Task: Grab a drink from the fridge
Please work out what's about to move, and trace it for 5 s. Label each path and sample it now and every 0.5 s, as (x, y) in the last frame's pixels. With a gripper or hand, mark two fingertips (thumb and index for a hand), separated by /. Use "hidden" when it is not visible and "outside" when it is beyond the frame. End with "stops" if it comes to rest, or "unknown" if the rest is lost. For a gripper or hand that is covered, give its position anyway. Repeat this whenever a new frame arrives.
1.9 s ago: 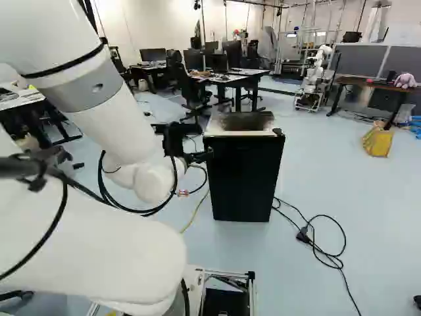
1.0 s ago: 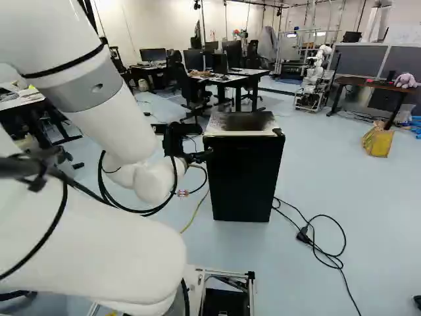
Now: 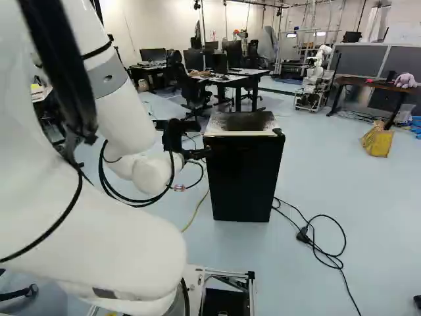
white game controller: hidden hidden hidden hidden hidden hidden hidden hidden hidden (11, 243) (20, 244)
black gripper with orange tips: (181, 140)/(210, 149) (180, 141)/(209, 151) (182, 142)/(208, 153) (183, 143)/(207, 154) (185, 144)/(206, 155) (186, 144)/(205, 157) (189, 145)/(204, 158) (190, 142)/(203, 158) (192, 140)/(204, 157) (195, 139)/(207, 155) (198, 138)/(210, 155)
hand on the left: outside outside outside outside outside outside outside outside outside (3, 250)/(18, 255) (14, 247)/(27, 256)
hand on the right: outside outside outside outside outside outside outside outside outside (4, 246)/(28, 238) (13, 242)/(37, 238)

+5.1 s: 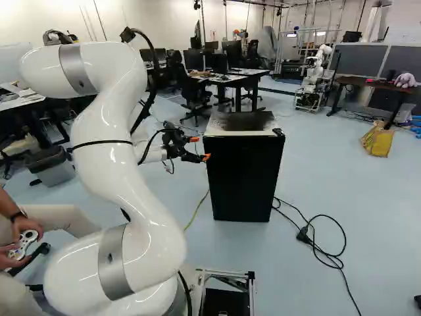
black gripper with orange tips: (199, 138)/(210, 155) (201, 138)/(212, 155) (202, 138)/(213, 155) (203, 138)/(214, 154) (203, 138)/(215, 154) (204, 138)/(215, 154) (205, 138)/(217, 154) (207, 138)/(218, 155) (209, 141)/(220, 156) (209, 144)/(220, 160) (210, 148)/(220, 166)

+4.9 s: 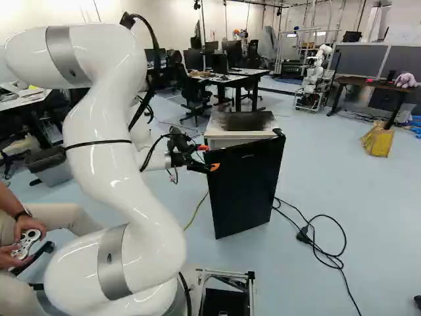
black mini fridge door: (244, 186) (245, 187) (246, 189) (248, 192) (252, 196) (257, 199) (262, 203) (268, 206) (277, 208) (286, 208) (294, 208)
black gripper with orange tips: (209, 147)/(220, 165) (211, 151)/(222, 170) (213, 157)/(225, 177) (216, 162)/(228, 184) (223, 169)/(234, 192) (233, 176)/(242, 202) (247, 185)/(252, 215) (264, 193)/(264, 226) (284, 197)/(278, 234) (304, 202)/(292, 240) (311, 205)/(299, 243)

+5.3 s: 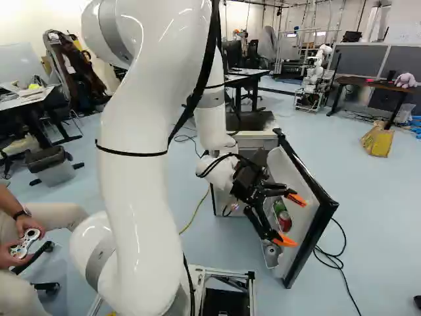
black gripper with orange tips: (306, 205)/(297, 244) (282, 191)/(288, 223) (264, 181)/(280, 207) (253, 179)/(272, 198) (243, 177)/(264, 190) (238, 175)/(262, 186) (232, 172)/(258, 184) (229, 171)/(253, 180) (226, 170)/(249, 177) (227, 169)/(250, 175) (227, 168)/(250, 173)
hand on the left: (20, 242)/(32, 255) (20, 241)/(32, 254) (20, 241)/(32, 254) (20, 241)/(32, 254) (20, 241)/(32, 254) (20, 241)/(32, 254) (20, 242)/(33, 254) (20, 246)/(32, 258) (19, 250)/(32, 261) (21, 250)/(36, 260) (22, 251)/(39, 261)
hand on the right: (21, 236)/(41, 237) (21, 236)/(41, 237) (20, 237)/(41, 237) (20, 237)/(41, 237) (20, 238)/(41, 237) (20, 238)/(41, 237) (20, 238)/(41, 237) (20, 241)/(40, 240) (19, 244)/(40, 242) (21, 246)/(41, 244) (24, 244)/(42, 244)

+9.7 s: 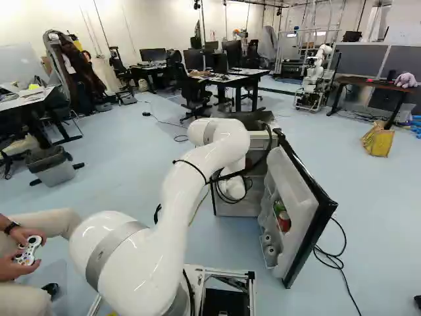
black gripper with orange tips: (224, 165)/(247, 167) (226, 165)/(246, 167) (230, 165)/(241, 167) (231, 165)/(240, 167) (231, 163)/(239, 164) stops
hand on the left: (23, 251)/(41, 261) (22, 258)/(40, 261) (22, 260)/(40, 261) (22, 258)/(38, 261) (22, 258)/(38, 261) (22, 257)/(37, 261) (21, 257)/(37, 261) (21, 256)/(37, 261) (21, 255)/(37, 261) stops

